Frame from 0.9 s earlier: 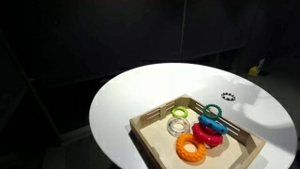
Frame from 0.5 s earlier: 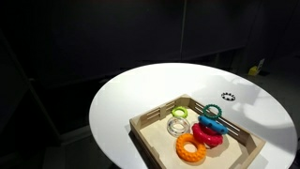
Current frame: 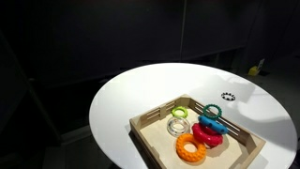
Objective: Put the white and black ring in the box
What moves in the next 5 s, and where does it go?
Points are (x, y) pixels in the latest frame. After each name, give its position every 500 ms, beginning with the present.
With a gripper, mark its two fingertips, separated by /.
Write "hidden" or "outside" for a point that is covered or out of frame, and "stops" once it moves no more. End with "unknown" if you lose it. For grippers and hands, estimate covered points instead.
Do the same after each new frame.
white and black ring: (228, 97) (228, 97) (228, 97) (228, 97) (228, 97) (228, 97) (228, 97) (228, 97) (228, 97) (227, 95) (222, 92)
gripper: outside outside (279, 44)/(265, 48) (267, 56)/(252, 60) (266, 56)/(252, 60) (253, 68)/(238, 71) (245, 80)/(231, 84) (240, 88)/(228, 92) (238, 91)/(227, 97) (238, 93)/(227, 99) (234, 94)/(227, 98)

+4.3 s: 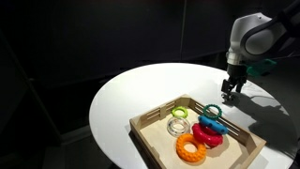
white and black ring: (228, 97) (224, 93) (219, 89) (215, 86) (209, 87) (204, 93) (197, 110) (192, 114) stops
gripper: (238, 92)/(227, 98) (234, 95)/(227, 99) (230, 93)/(223, 97) (221, 86)/(212, 89) (213, 85)/(206, 88) (211, 90)/(205, 95) (212, 93)/(205, 102) (223, 92)/(216, 101) (244, 86)/(237, 93) (263, 68)/(254, 74) (275, 57)/(266, 63)

